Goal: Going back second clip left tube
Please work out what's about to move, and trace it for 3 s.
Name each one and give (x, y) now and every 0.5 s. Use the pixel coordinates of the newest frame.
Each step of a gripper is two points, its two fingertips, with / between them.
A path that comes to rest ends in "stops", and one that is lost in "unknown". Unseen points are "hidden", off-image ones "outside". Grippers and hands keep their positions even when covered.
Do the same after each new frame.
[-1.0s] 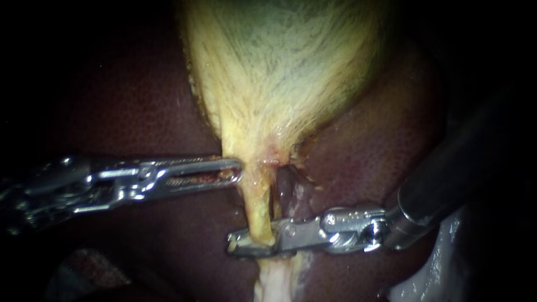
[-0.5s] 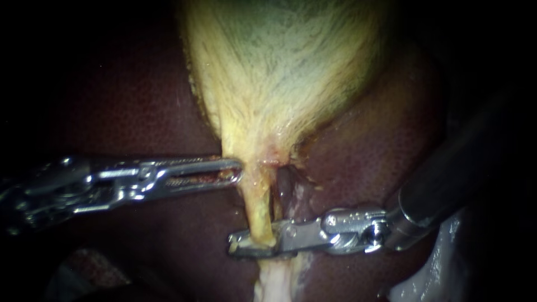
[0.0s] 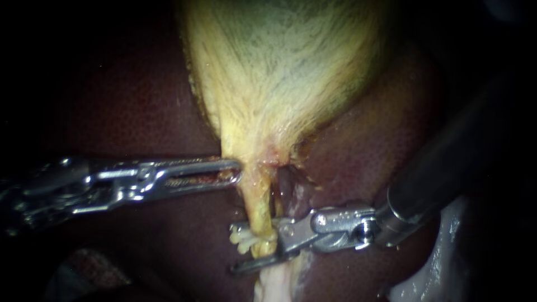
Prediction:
left gripper: (240, 169)/(239, 176) (240, 169)/(239, 177) (240, 169)/(239, 177) (240, 169)/(239, 177) (243, 168)/(243, 175) (259, 170)/(258, 177) (264, 172)/(263, 179)
right gripper: (232, 227)/(232, 269) (237, 210)/(236, 251) (268, 200)/(269, 245) (300, 191)/(302, 239) (318, 173)/(321, 225) (322, 174)/(326, 226) (323, 174)/(327, 227)

